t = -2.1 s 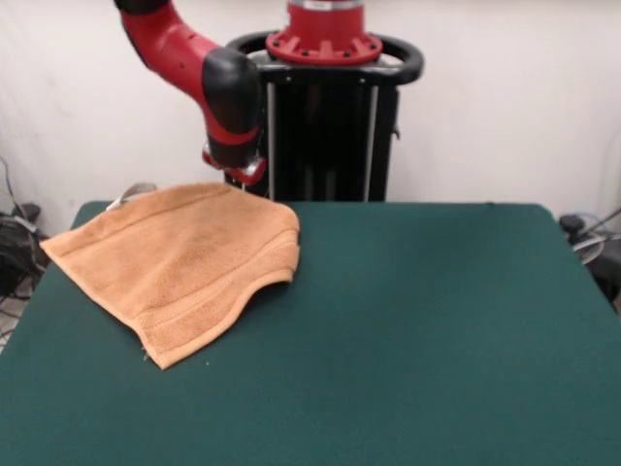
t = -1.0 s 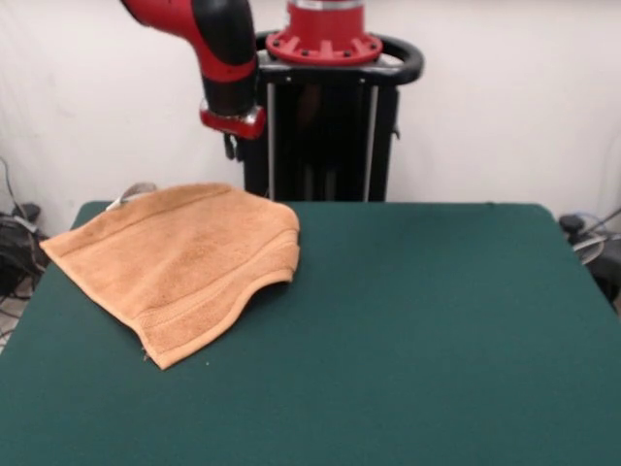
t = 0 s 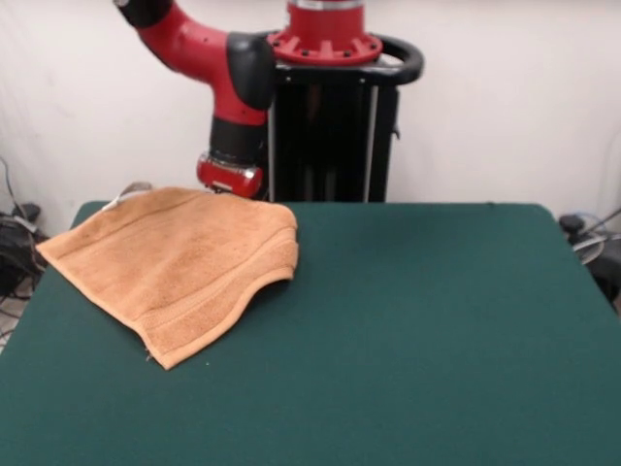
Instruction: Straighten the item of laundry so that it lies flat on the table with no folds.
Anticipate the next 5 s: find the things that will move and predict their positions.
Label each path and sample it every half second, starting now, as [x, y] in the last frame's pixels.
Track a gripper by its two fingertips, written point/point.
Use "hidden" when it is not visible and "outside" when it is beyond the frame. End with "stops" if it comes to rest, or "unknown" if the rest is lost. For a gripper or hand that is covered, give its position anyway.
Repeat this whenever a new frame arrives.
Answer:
gripper: [224, 224]/[224, 224] [248, 205]/[248, 205] [247, 194]/[247, 194] [246, 170]/[246, 170] [227, 147]/[227, 147] [203, 159]/[203, 159] [189, 201]/[189, 201] [187, 229]/[187, 229] [187, 251]/[187, 251] [196, 265]/[196, 265] [195, 266]/[195, 266]

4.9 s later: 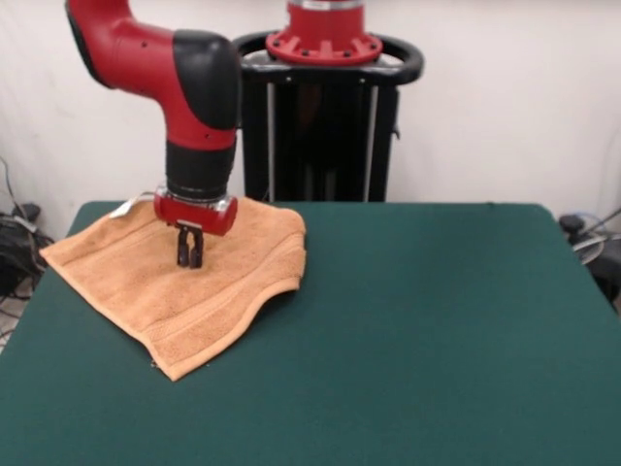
orange towel: [185, 271] [185, 271] [185, 271] [186, 271] [189, 272] [225, 280] [314, 283] [368, 282] [395, 281] [433, 275] [446, 270]
gripper: [196, 266]/[196, 266] [195, 267]/[195, 267] [195, 268]/[195, 268] [193, 268]/[193, 268] [193, 270]/[193, 270] [217, 274]/[217, 274] [319, 280]/[319, 280] [401, 273]/[401, 273] [443, 273]/[443, 273] [496, 257]/[496, 257] [493, 257]/[493, 257]

